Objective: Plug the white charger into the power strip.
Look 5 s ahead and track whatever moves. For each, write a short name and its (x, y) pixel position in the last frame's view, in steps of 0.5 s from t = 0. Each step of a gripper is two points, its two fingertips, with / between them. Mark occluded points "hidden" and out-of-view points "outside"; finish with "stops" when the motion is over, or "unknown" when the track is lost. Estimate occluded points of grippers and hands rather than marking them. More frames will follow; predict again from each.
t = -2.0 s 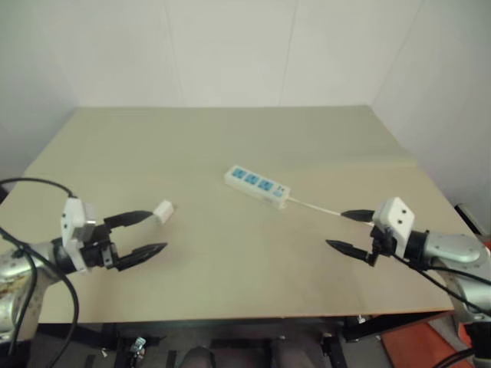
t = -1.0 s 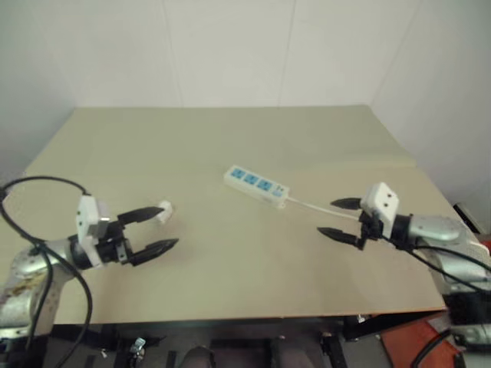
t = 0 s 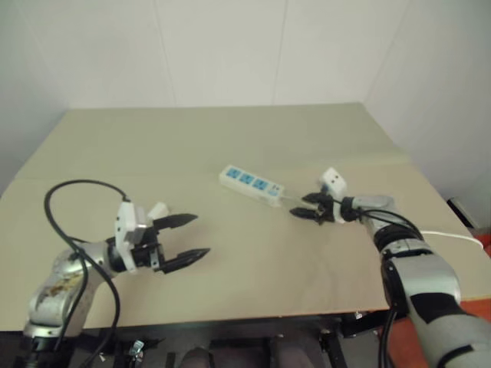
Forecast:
white power strip with blue sockets: (252, 186) (253, 185) (258, 196) (264, 208) (264, 208) (264, 208) (264, 208) (252, 220) (239, 238) (229, 244) (225, 242)
left gripper: (198, 216)/(210, 249) (199, 215)/(212, 248) (198, 213)/(210, 244) (196, 211)/(207, 242) (195, 210)/(207, 241) (194, 210)/(206, 241) (193, 209)/(206, 240) (185, 179)/(205, 206) (180, 154)/(206, 176) (144, 189)/(170, 196) (134, 186)/(168, 189)
right gripper: (301, 199)/(289, 211) (295, 206)/(293, 209) (302, 212)/(297, 220) (311, 218)/(302, 232) (303, 214)/(291, 229) (295, 211)/(280, 227) (288, 209)/(271, 225) (279, 217)/(265, 237) (269, 225)/(262, 251) (259, 230)/(252, 258) (255, 231)/(248, 258)

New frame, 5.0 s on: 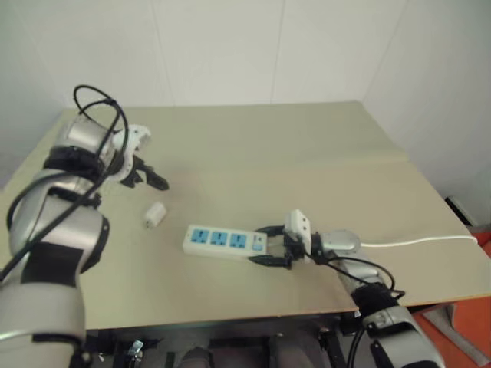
white charger: (155, 215) (155, 215) (155, 215) (155, 215) (182, 171) (205, 173) (221, 202) (237, 231) (237, 233) (237, 236) (236, 239)
left gripper: (134, 186)/(168, 189) (139, 196)/(170, 202) (143, 207)/(173, 215) (152, 207)/(168, 212) (182, 159)/(193, 163) (211, 158)/(217, 165) (229, 187)/(232, 196) (248, 215)/(248, 227) (248, 218)/(248, 229) (248, 221)/(247, 232) (247, 225)/(246, 235)

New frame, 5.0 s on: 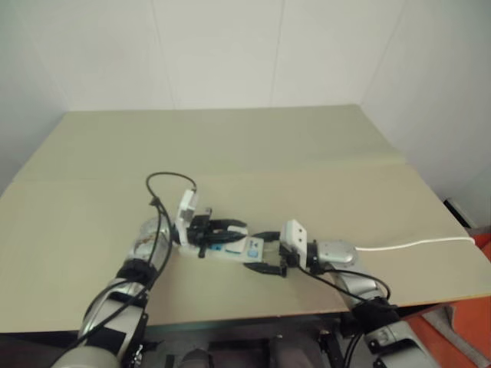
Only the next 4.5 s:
white power strip with blue sockets: (221, 247) (218, 248) (215, 250) (214, 250) (214, 251) (214, 251) (215, 253) (219, 259) stops
white charger: (236, 239) (232, 242) (227, 245) (225, 247) (225, 247) (226, 248) (226, 249) (231, 254) (234, 255) (235, 255)
left gripper: (247, 225)/(246, 235) (243, 228)/(242, 240) (237, 231)/(236, 243) (236, 235)/(234, 247) (236, 235)/(235, 248) (228, 229)/(225, 256) (211, 222)/(210, 254) (162, 200)/(167, 233) (144, 205)/(149, 241) (136, 215)/(141, 251)
right gripper: (251, 235)/(242, 265) (248, 236)/(240, 266) (245, 238)/(237, 267) (244, 238)/(236, 268) (244, 240)/(236, 268) (244, 240)/(237, 269) (247, 240)/(241, 270) (264, 242)/(261, 277) (293, 233)/(292, 271) (315, 235)/(315, 274)

